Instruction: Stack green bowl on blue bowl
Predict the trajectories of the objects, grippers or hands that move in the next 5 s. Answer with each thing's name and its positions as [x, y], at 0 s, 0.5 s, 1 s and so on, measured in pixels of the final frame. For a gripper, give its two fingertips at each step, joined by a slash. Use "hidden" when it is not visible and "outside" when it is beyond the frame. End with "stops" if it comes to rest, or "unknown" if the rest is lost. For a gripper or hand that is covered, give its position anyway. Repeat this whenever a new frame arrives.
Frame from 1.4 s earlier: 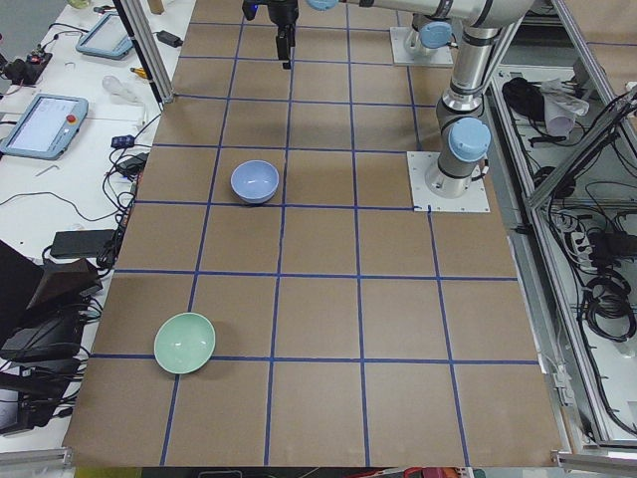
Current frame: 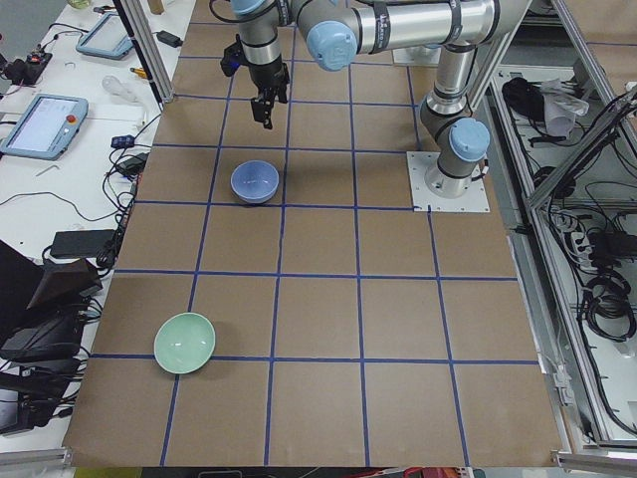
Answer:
green bowl: [184, 343] [184, 343] [184, 343] [184, 343] [184, 343] [187, 345] [191, 348] [187, 344] [185, 332] [189, 253] [210, 211]
black robot gripper: [268, 128]/[284, 103] [236, 215]/[263, 193] [208, 295]/[244, 277] [205, 316]/[237, 302] [202, 337]/[230, 326] [204, 351]/[224, 344] [212, 350]/[219, 347] [210, 344]/[217, 342] [209, 331]/[217, 329] [214, 254]/[222, 252] [232, 211]/[239, 209]

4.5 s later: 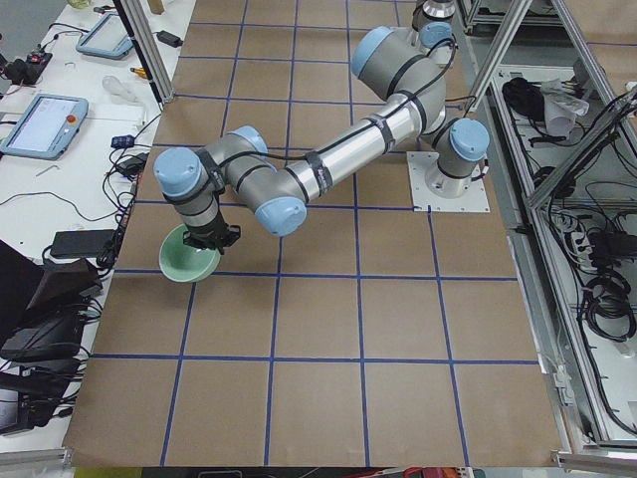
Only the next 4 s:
green bowl: [189, 253] [210, 211] [230, 168] [248, 175] [253, 179] stops
black robot gripper: [214, 254]/[222, 252] [232, 211]/[239, 209] [250, 169]/[257, 167] [264, 170]/[272, 168] [271, 158]/[281, 151] [275, 138]/[289, 124] [280, 117]/[297, 97] [289, 96]/[299, 81] [299, 75]/[301, 65]

